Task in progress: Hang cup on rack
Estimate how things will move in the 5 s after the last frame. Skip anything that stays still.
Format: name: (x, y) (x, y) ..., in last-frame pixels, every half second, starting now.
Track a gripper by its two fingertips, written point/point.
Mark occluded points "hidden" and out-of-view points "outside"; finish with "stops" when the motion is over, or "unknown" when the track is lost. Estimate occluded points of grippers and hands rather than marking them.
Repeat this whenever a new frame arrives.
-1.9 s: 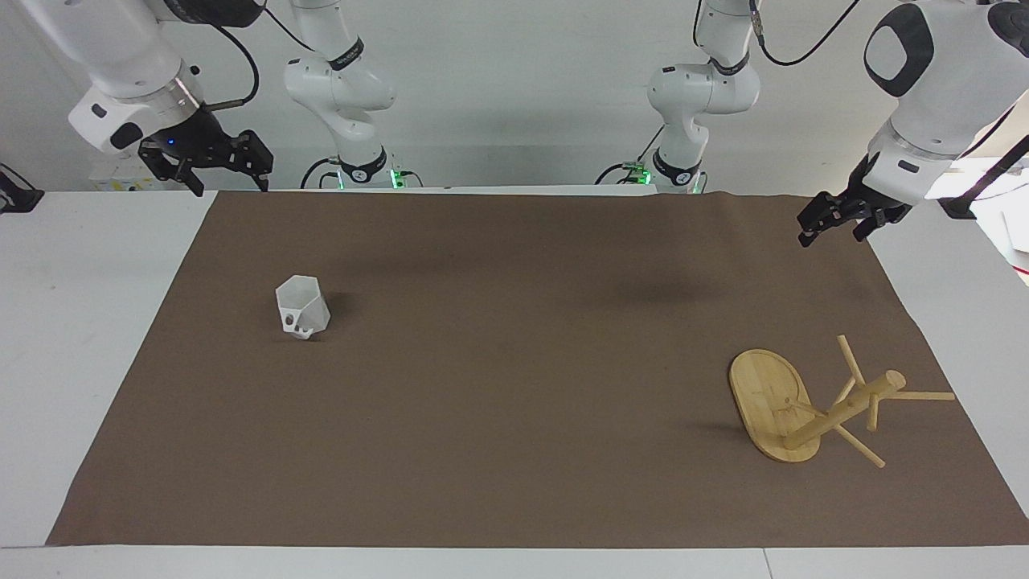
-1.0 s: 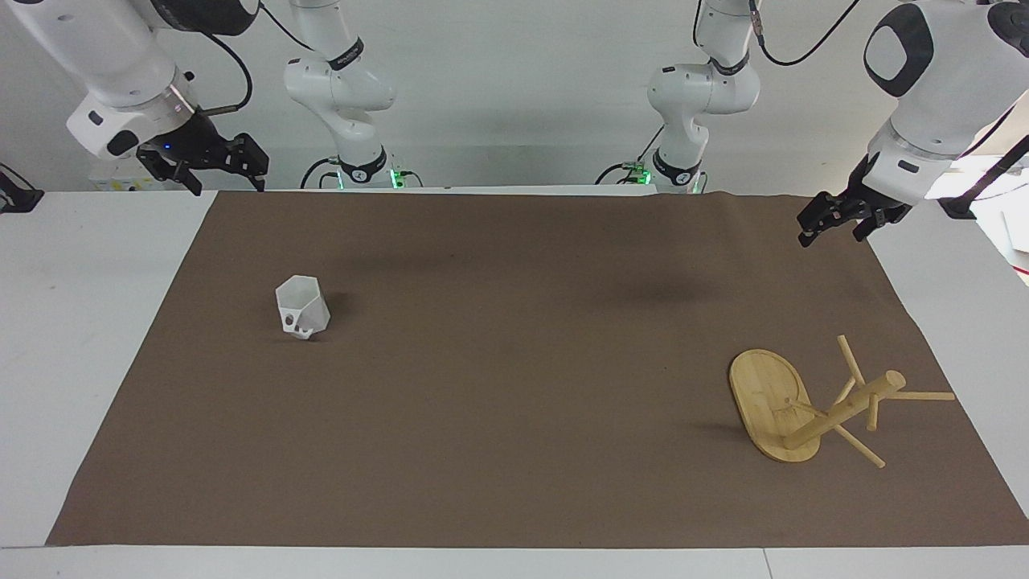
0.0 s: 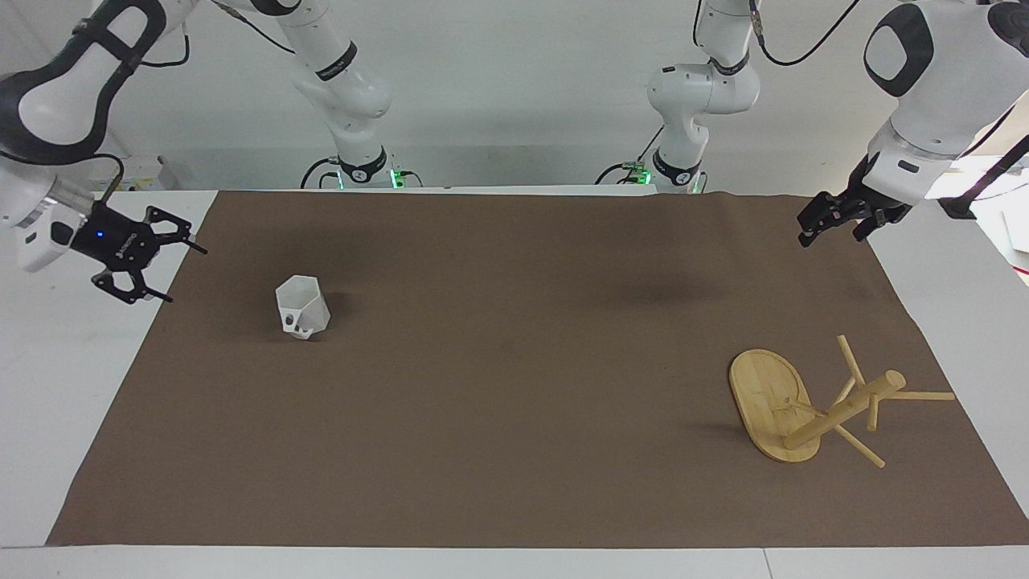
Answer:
white faceted cup: (302, 306) (302, 306) (302, 306) (302, 306) (302, 306) (302, 306) (309, 306) (369, 309) (452, 316) (509, 319) (523, 318)
robot's left gripper: (806, 242)/(857, 236) (806, 242)/(857, 236) (806, 242)/(857, 236) (806, 242)/(857, 236) (806, 242)/(857, 236) (806, 242)/(857, 236) (805, 242)/(856, 236) (799, 242)/(851, 237) (721, 269)/(770, 260) (581, 283)/(628, 273) (549, 294)/(594, 284)
robot's right gripper: (172, 297)/(204, 254) (230, 323)/(245, 280) (272, 331)/(285, 294) (285, 331)/(295, 295) (297, 328)/(305, 292) (308, 328)/(314, 292) (326, 325)/(329, 295) (375, 329)/(374, 297) (470, 342)/(470, 307) (527, 343)/(528, 308) (534, 342)/(536, 307)

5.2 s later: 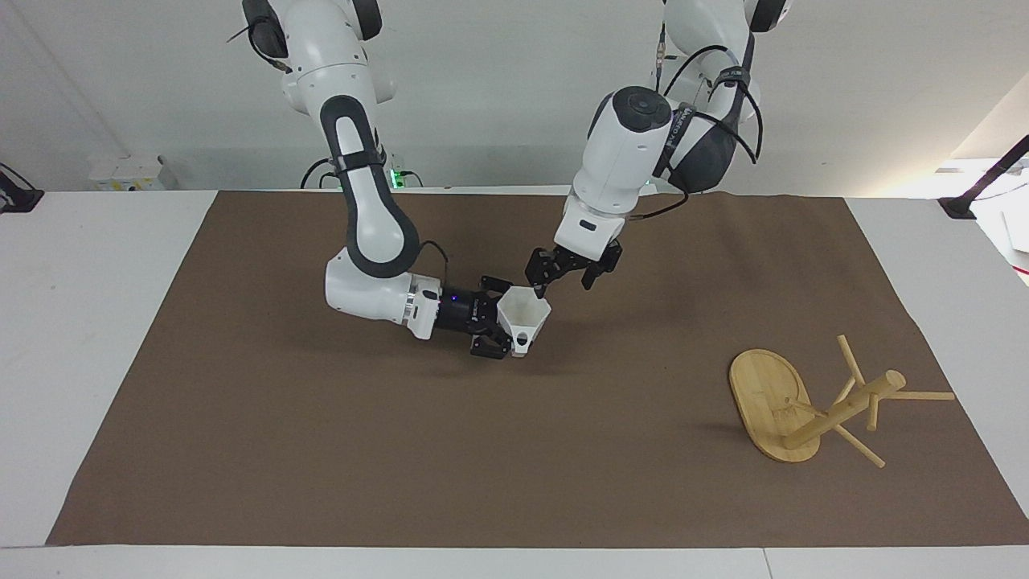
white faceted cup: (523, 318) (522, 319) (521, 320) (519, 322) (567, 338) (683, 351) (718, 359) (743, 367) (761, 378) (773, 393) (790, 421)
robot's left gripper: (541, 296)/(585, 288) (532, 308)/(557, 301) (541, 310)/(544, 310) (540, 311)/(543, 311) (591, 324)/(593, 323) (712, 331)/(713, 330) (743, 340)/(745, 340) (764, 349)/(765, 349) (782, 360)/(783, 360) (796, 374)/(797, 374) (810, 382)/(821, 375)
robot's right gripper: (534, 343)/(535, 308) (533, 343)/(535, 308) (532, 345)/(534, 310) (518, 352)/(523, 308) (434, 355)/(437, 311) (307, 305)/(320, 258) (221, 247)/(265, 208) (186, 190)/(246, 176) (189, 180)/(249, 175) stops

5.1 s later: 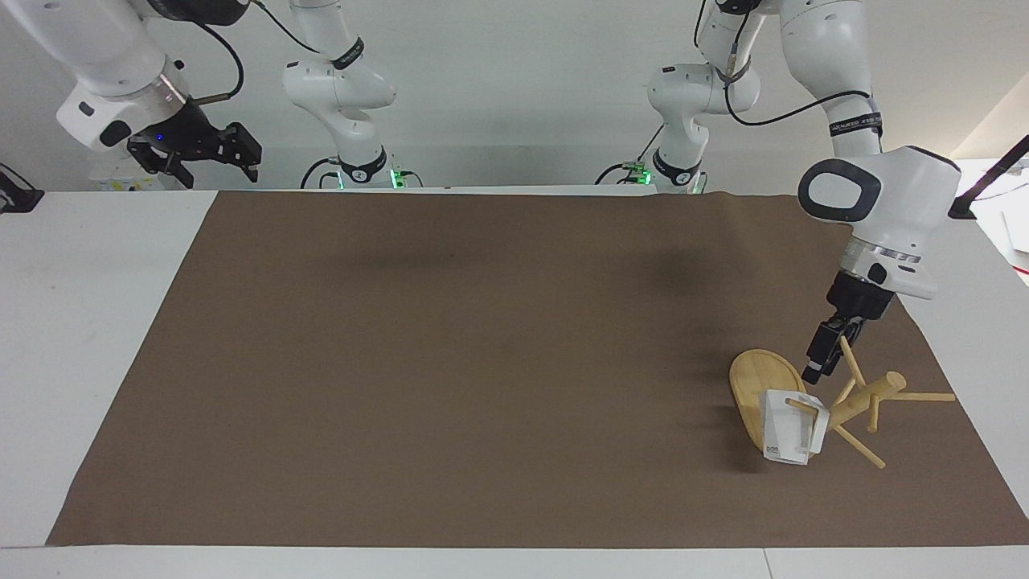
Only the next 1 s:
robot's left gripper: (813, 381)/(826, 373) (811, 331)/(841, 322) (824, 233)/(877, 226)

